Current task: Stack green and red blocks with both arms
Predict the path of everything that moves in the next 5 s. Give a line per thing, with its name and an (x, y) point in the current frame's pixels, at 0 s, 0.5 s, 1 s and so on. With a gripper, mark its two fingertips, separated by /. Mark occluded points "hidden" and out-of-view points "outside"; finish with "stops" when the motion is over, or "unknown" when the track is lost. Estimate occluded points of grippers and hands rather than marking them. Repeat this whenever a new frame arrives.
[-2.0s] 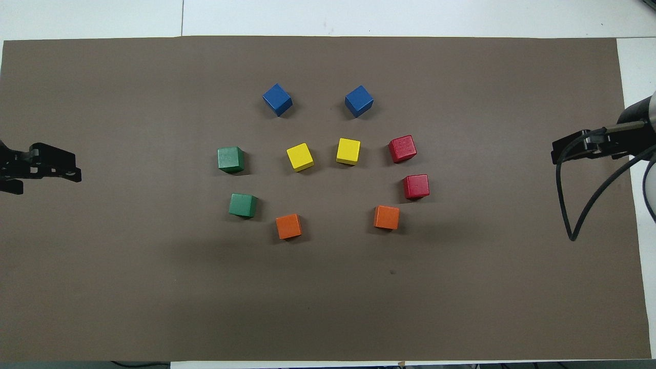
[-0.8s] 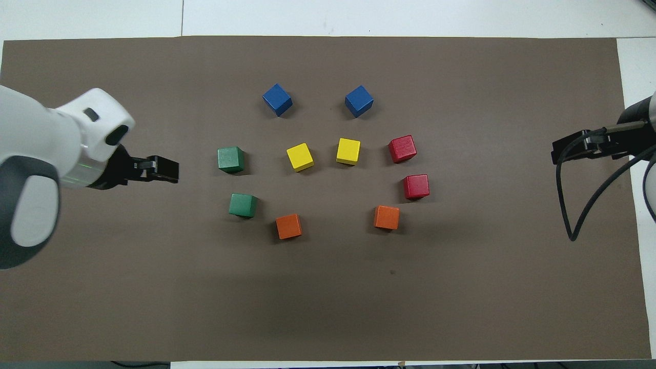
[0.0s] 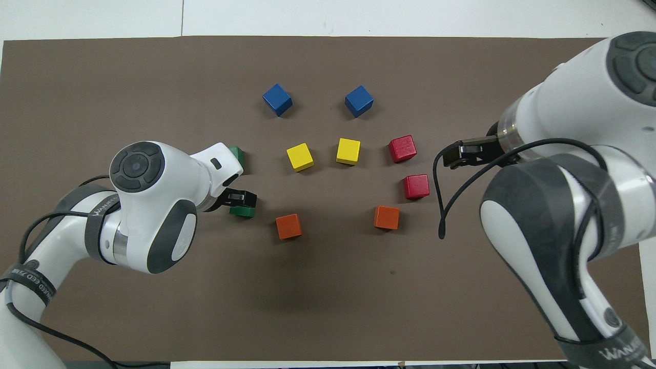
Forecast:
green block: (243, 205) (243, 205) (243, 205) (243, 205) (241, 205) (201, 206) (109, 205) (86, 210) (94, 209) (99, 209) (99, 209)
red block: (416, 187) (416, 187) (416, 187) (416, 187) (416, 187) (438, 179) (495, 159) (511, 153) (508, 152) (508, 152) hidden
robot's left gripper: (246, 200)/(209, 196) (253, 203)/(217, 198) (265, 207)/(231, 201) (264, 208)/(230, 201) (257, 207)/(238, 202) (212, 193)/(189, 191) (113, 200)/(89, 199) (99, 210)/(77, 210) (104, 207)/(83, 208) (109, 208)/(89, 209) (113, 205)/(78, 207)
robot's right gripper: (504, 159)/(454, 162) (460, 167)/(417, 170) (448, 173)/(408, 176) (443, 177)/(405, 179) (437, 180)/(401, 182) (433, 179)/(413, 180) (517, 148)/(496, 151) (520, 147)/(500, 149) (523, 146)/(493, 150) (520, 129)/(480, 134) (442, 129)/(402, 131)

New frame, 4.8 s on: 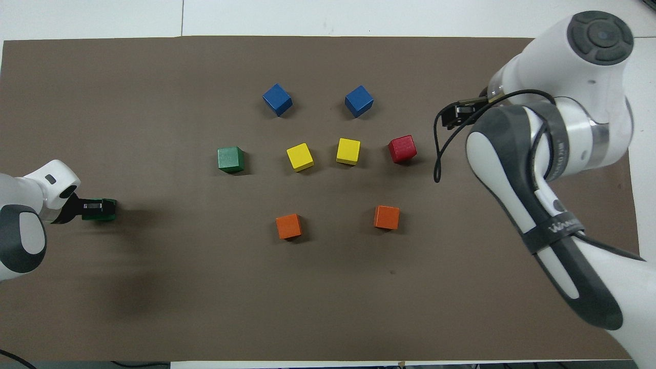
green block: (231, 160) (231, 160) (231, 160) (231, 160) (231, 160) (231, 160) (204, 159) (135, 165) (71, 184) (81, 197) (82, 202)
red block: (402, 149) (402, 149) (402, 149) (402, 149) (500, 128) (519, 136) (524, 143) stops
robot's left gripper: (111, 206)/(85, 208) (97, 187)/(59, 189) (165, 145)/(123, 150) (225, 141)/(187, 151) (239, 142)/(204, 151) (246, 152)/(213, 160) (233, 156)/(213, 160) (128, 161)/(104, 165) (82, 183)/(59, 185) (96, 198)/(74, 199) (97, 202)/(76, 203)
robot's right gripper: (467, 124)/(425, 126) (428, 132)/(390, 133) (423, 138)/(387, 139) (416, 148)/(396, 149) (518, 122)/(494, 125) (536, 130)/(513, 133) (528, 136)/(506, 139) (528, 142)/(506, 145) stops

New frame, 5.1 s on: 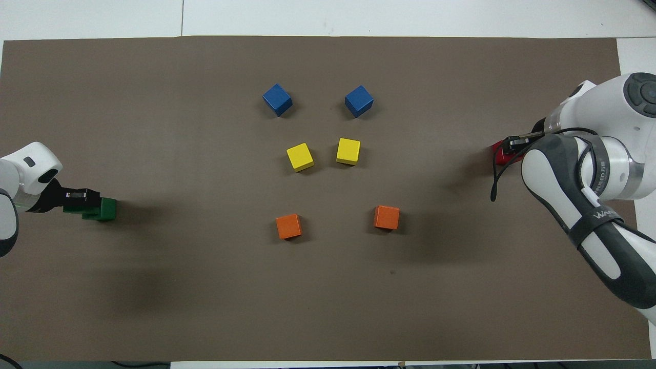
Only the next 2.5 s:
robot's left gripper: (98, 202)/(76, 203) (97, 204)/(72, 204) (90, 198)/(51, 198) (34, 164)/outside (36, 183)/outside (35, 196)/outside
robot's right gripper: (529, 147)/(507, 149) (542, 140)/(504, 144) (579, 125)/(532, 132) (625, 155)/(569, 162) stops

